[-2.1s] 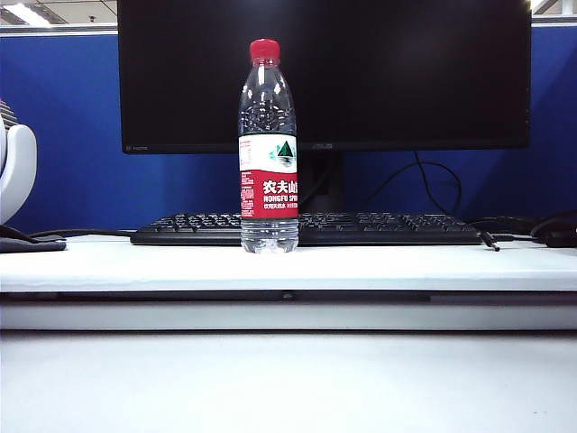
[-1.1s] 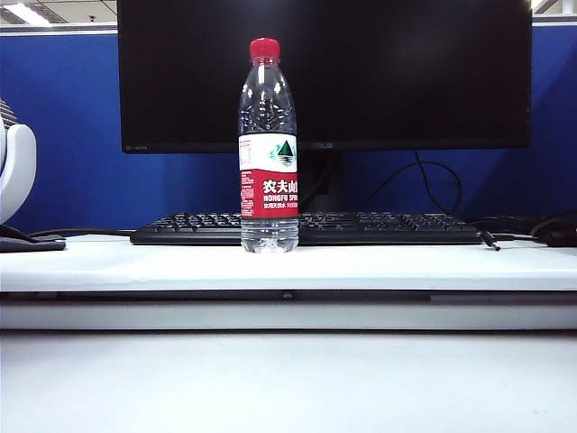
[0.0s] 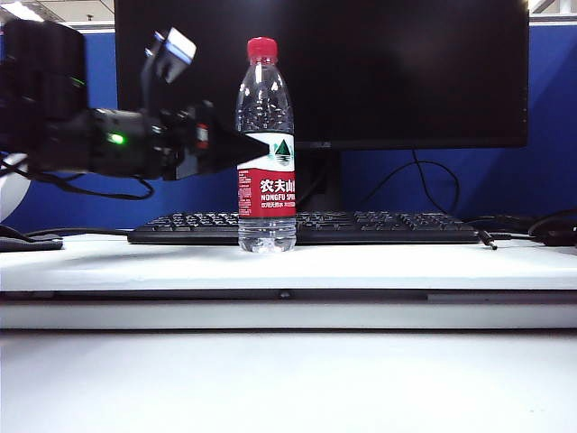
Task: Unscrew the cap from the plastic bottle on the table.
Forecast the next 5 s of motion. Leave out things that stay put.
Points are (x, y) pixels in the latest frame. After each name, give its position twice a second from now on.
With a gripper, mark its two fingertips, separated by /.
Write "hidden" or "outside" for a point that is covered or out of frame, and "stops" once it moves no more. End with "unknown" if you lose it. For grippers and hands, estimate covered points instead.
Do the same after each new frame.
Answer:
clear plastic water bottle: (266, 151) (272, 152) (287, 150) (303, 148) (308, 147) (311, 146) (311, 147) (310, 147) (309, 149) (304, 152) (308, 149)
red bottle cap: (262, 48) (269, 52) (284, 45) (299, 38) (304, 37) (307, 35) (307, 36) (306, 36) (295, 39) (259, 49) (266, 42)
left gripper: (270, 148)/(259, 153) (291, 153)/(281, 158) (314, 160)/(304, 163) (328, 159)/(317, 161) (334, 159)/(323, 161) stops
right gripper: outside outside outside outside (313, 7)/(356, 27) (300, 16)/(336, 25) (294, 31)/(326, 36) (291, 45)/(321, 49) (288, 47)/(312, 54) (273, 51)/(284, 68) (323, 39)/(341, 52)

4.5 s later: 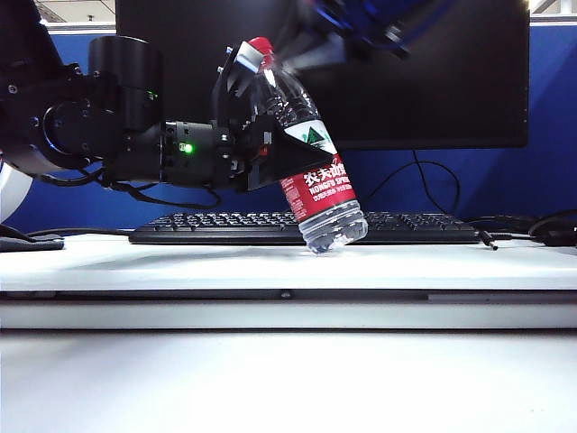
clear plastic water bottle: (304, 152) (308, 149) (312, 146) (312, 146) (312, 145) (317, 145) (327, 147) (334, 145) (351, 144) (350, 144) (355, 144)
red bottle cap: (259, 49) (266, 42) (273, 36) (275, 35) (280, 33) (296, 34) (322, 38) (329, 35) (346, 29) stops
left gripper: (334, 158)/(323, 161) (337, 158)/(327, 161) (341, 159)/(330, 161) (341, 159)/(330, 162) (342, 162)/(332, 165) (340, 173)/(329, 175) (339, 182)/(326, 182) (354, 159)/(339, 162) (380, 155)/(365, 158) (378, 155)/(364, 159) (384, 154)/(369, 158)
right gripper: (273, 51)/(284, 68) (323, 39)/(341, 52) (373, 44)/(394, 53) (406, 134)/(412, 138) (400, 121)/(407, 126) (400, 121)/(407, 126) (400, 119)/(407, 125) (401, 108)/(408, 113) (396, 74)/(403, 81) (367, 20)/(380, 32) (343, 8)/(369, 20)

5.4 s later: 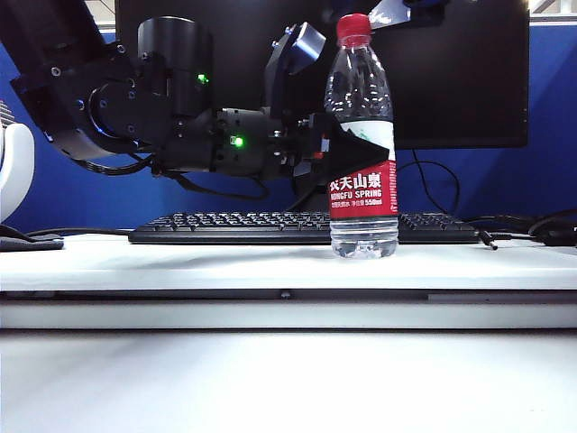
right gripper: (326, 18)/(366, 26) (335, 35)/(370, 39) (338, 32)/(368, 38) (335, 24)/(357, 36) (340, 20)/(366, 38) (355, 4)/(385, 20) (330, 18)/(377, 22) (339, 22)/(374, 24) (336, 26)/(368, 28) (337, 27)/(368, 29) (337, 28)/(364, 32)

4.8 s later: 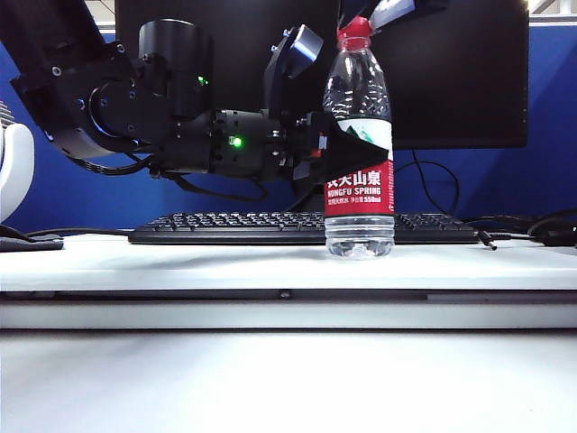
clear plastic water bottle: (358, 142) (357, 142) (361, 142) (366, 141) (367, 141) (367, 141) (370, 139) (368, 138) (360, 138) stops
red bottle cap: (353, 27) (342, 27) (343, 25) (360, 20) (362, 19) (362, 18) (377, 15) (380, 10) (360, 11) (352, 13) (352, 13)
left gripper: (389, 154)/(373, 158) (389, 154)/(373, 158) (391, 154)/(376, 158) (396, 157)/(380, 161) (397, 157)/(381, 161) (397, 158)/(381, 161) (400, 159)/(384, 162) (402, 163)/(385, 166) (400, 168)/(382, 170) stops
right gripper: (340, 28)/(370, 31) (334, 28)/(359, 34) (333, 27)/(361, 36) (338, 21)/(378, 32) (331, 12)/(372, 22) (334, 23)/(371, 27) (350, 16)/(381, 23) (353, 5)/(379, 19) (346, 1)/(369, 19) (347, 0)/(371, 18) outside

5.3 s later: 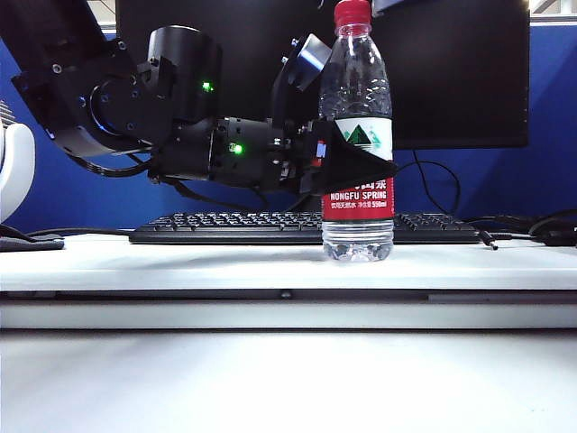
red bottle cap: (352, 13) (351, 13) (345, 14) (343, 16) (348, 15) (359, 10) (372, 44) (404, 166) (434, 235) (533, 248) (572, 251)
left gripper: (398, 169)/(380, 170) (397, 169)/(380, 170) (395, 169)/(378, 170) (394, 170)/(377, 172) (395, 171)/(378, 173) (398, 172)/(380, 173) (395, 173)/(378, 174) (395, 174)/(378, 175) (395, 174)/(378, 176) (395, 175)/(378, 177) (389, 192)/(365, 194)
right gripper: (319, 6)/(373, 14) (328, 12)/(365, 14) (325, 12)/(359, 15) (321, 11)/(353, 17) (325, 7)/(352, 15) (343, 5)/(366, 13) (353, 22)/(379, 38) outside outside outside outside

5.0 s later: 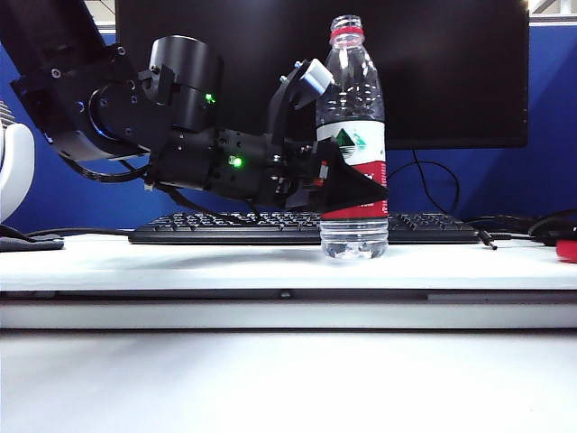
left gripper: (389, 192)/(365, 194) (391, 183)/(364, 187) (391, 106)/(363, 118) (367, 21)/(344, 36) outside outside outside outside outside outside (18, 101)/(14, 111)

